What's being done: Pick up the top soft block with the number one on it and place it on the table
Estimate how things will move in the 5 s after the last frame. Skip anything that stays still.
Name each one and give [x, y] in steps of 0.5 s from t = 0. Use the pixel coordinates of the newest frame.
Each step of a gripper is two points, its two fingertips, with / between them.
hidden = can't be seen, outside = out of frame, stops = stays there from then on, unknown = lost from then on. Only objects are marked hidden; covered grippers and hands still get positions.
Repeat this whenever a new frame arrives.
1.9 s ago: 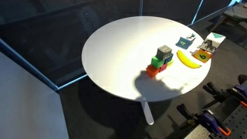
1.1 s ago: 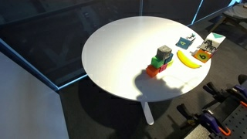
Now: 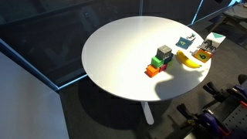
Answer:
black robot gripper: [218, 2]/[235, 0] [217, 14]/[235, 10] [217, 15]/[234, 11] [216, 23]/[233, 19] [216, 31]/[232, 26] [216, 39]/[230, 34] [216, 38]/[228, 33] [215, 37]/[225, 32] [215, 37]/[224, 32] [215, 39]/[223, 34] [213, 39]/[221, 34]

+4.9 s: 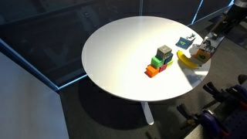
white soft block with zebra picture: [211, 43] [213, 43] [213, 43] [213, 43] [213, 44] [213, 43] [210, 40] [202, 37] [192, 43] [185, 49] [180, 49]
black robot gripper: [213, 39]/[221, 34] [212, 38]/[220, 33] [210, 40]/[219, 35] [209, 42]/[218, 37] [209, 44]/[217, 38] [211, 43]/[215, 39] [210, 39]/[212, 37] [201, 36]/[203, 34] [191, 42]/[194, 40] [183, 48]/[186, 45] [178, 48]/[181, 46]

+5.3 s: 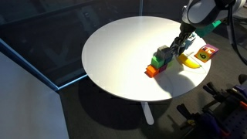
white soft block with zebra picture: [176, 49] [171, 48] [169, 49] stops
black robot gripper: [175, 48]/[178, 46] [169, 46]/[173, 44] [168, 47]/[171, 45] [167, 47]/[171, 45] [166, 45]/[174, 44] [165, 44]/[175, 42] [166, 42]/[177, 40] [171, 40]/[181, 37] [178, 40]/[189, 34] [192, 42]/[202, 35] [197, 36]/[208, 30]

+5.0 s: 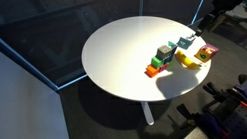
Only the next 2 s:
black robot gripper: [197, 36]/[208, 30] [205, 29]/[214, 25] [220, 27]/[229, 22] [233, 26]/[241, 21] outside

